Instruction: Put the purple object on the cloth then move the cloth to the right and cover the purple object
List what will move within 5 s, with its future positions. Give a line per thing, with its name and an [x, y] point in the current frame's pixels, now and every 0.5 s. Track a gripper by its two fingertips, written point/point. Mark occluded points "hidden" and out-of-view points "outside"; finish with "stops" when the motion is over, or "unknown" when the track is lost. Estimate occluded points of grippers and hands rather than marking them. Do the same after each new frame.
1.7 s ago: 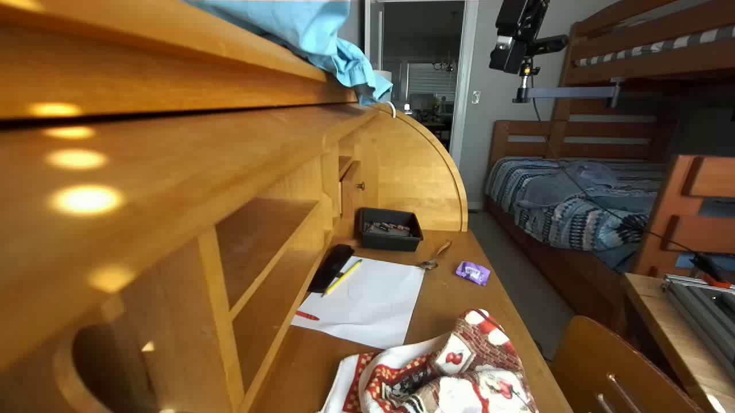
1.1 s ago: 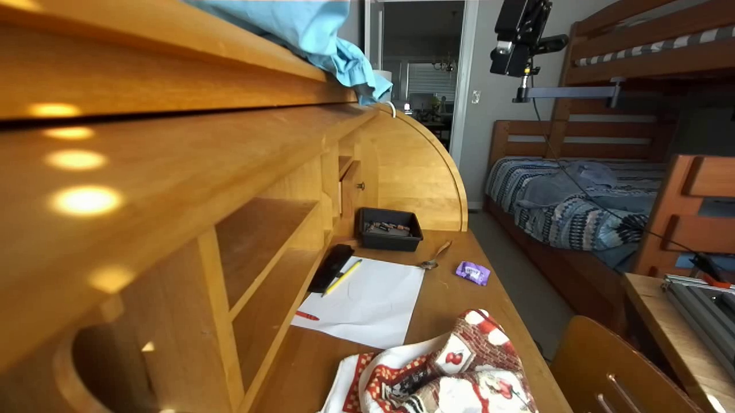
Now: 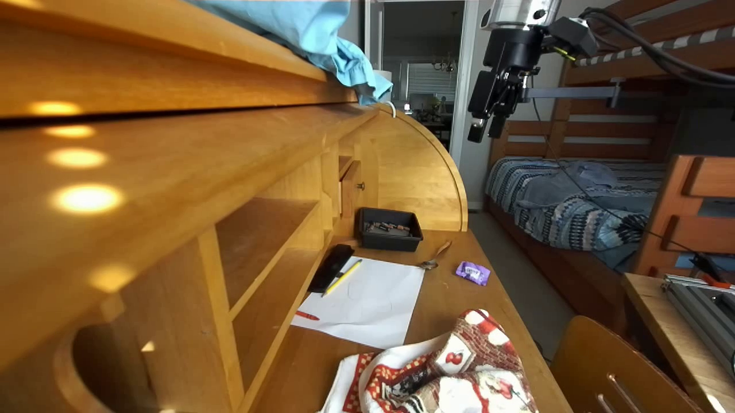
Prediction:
gripper: [492, 137]/[474, 141] [499, 146]/[480, 152] [484, 163]/[468, 171] [475, 189]/[467, 197] [486, 210]/[479, 221] [487, 211]/[479, 224] [491, 226]/[486, 242] [483, 243]/[476, 260] [483, 256]/[476, 275] [478, 259]/[470, 278] [473, 267]/[467, 281]

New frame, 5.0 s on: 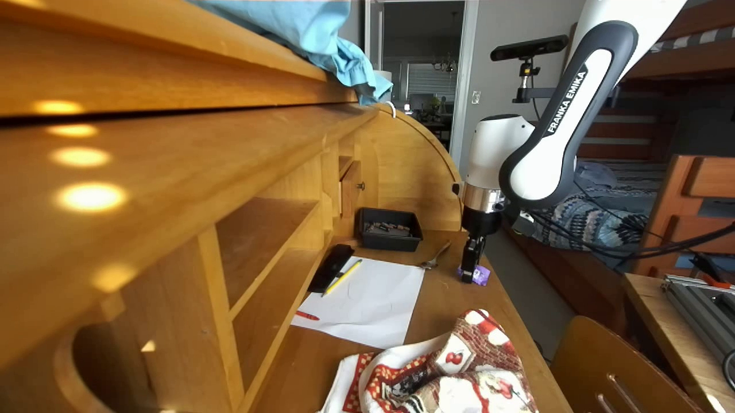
purple packet: [474, 273] [470, 271] [463, 266] [459, 256] [453, 251] [457, 251] [456, 258] [457, 266] [464, 272] [468, 275] [475, 279]
gripper: [473, 267]/[467, 281] [470, 272]/[467, 279] [459, 266]/[458, 269] [455, 258]/[454, 261] [448, 253]/[447, 256] [450, 255]/[450, 258] [454, 263]/[454, 266] [450, 271]/[449, 275] [459, 278]/[459, 282] [461, 281]/[460, 286] [468, 285]/[467, 291]

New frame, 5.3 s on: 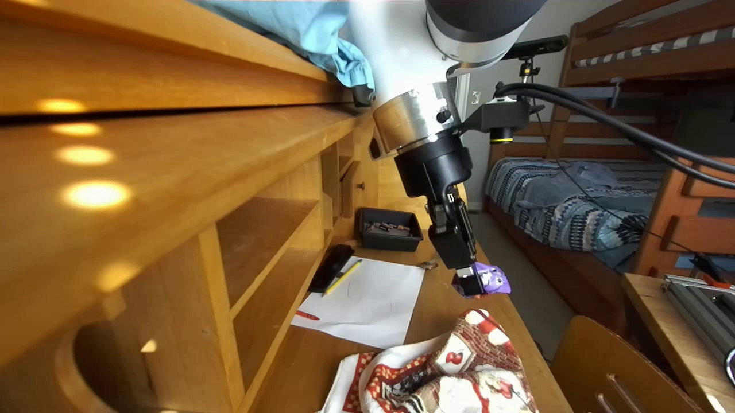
purple packet: [481, 280] [472, 353] [455, 405] stops
gripper: [474, 286]/[473, 291] [479, 277]/[478, 298] [471, 248]/[466, 282] [472, 241]/[469, 274] [463, 248]/[469, 277] [464, 266]/[475, 297] [467, 279]/[488, 311] [453, 288]/[480, 320] [458, 297]/[491, 328] [468, 308]/[496, 333] [471, 309]/[478, 316]

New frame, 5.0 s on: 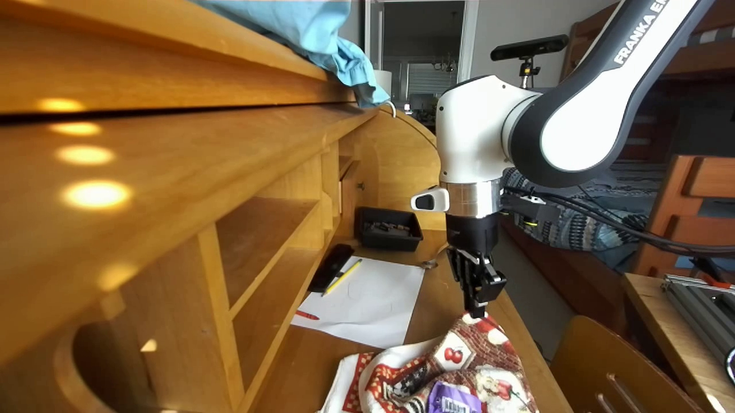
purple packet: [455, 405] [455, 405] [455, 405] [455, 405] [455, 405] [455, 405] [456, 398] [460, 373] [462, 347] [466, 330] [467, 321]
red and white patterned cloth: [436, 388] [436, 388] [436, 388] [436, 388] [437, 389] [438, 390] [438, 384] [443, 366] [451, 346] [461, 333] [467, 324]
gripper: [471, 309]/[478, 316] [472, 304]/[473, 305] [463, 297]/[474, 311] [460, 293]/[484, 319] [468, 311]/[490, 333] [474, 321]/[482, 329] [474, 314]/[475, 315] [470, 287]/[470, 288] [472, 272]/[473, 273] [484, 262]/[484, 263] [479, 246]/[479, 247]

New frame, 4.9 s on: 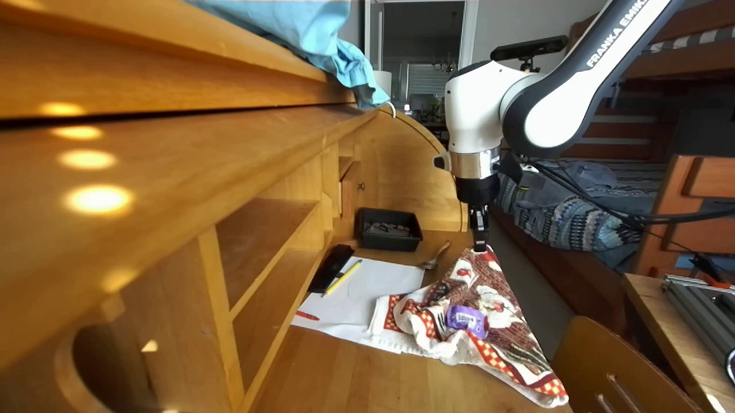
red and white patterned cloth: [467, 325] [466, 320] [464, 319] [463, 323] [462, 326] [460, 331] [459, 333] stops
gripper: [480, 249]/[480, 250] [470, 235]/[470, 235] [453, 239]/[453, 240] [442, 258]/[442, 258] [422, 267]/[422, 267] [409, 281]/[409, 282] [399, 295]/[399, 296] [396, 308]/[396, 309] [398, 316]/[397, 317] [400, 318]/[399, 327] [399, 305]/[398, 335]

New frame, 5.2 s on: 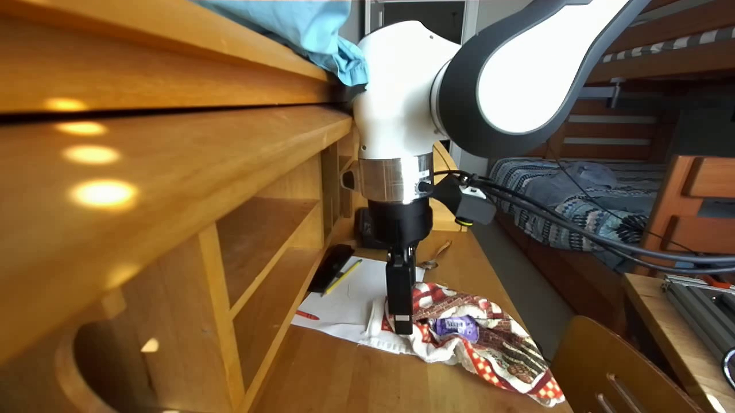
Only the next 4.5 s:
gripper: [406, 293]/[403, 330] [450, 272]/[442, 313] [509, 268]/[506, 317] [517, 269]/[518, 320] [515, 295]/[516, 351] [523, 331]/[525, 396] [541, 328]/[540, 393] [539, 326]/[531, 388] [528, 330]/[518, 390] [534, 351]/[529, 380]

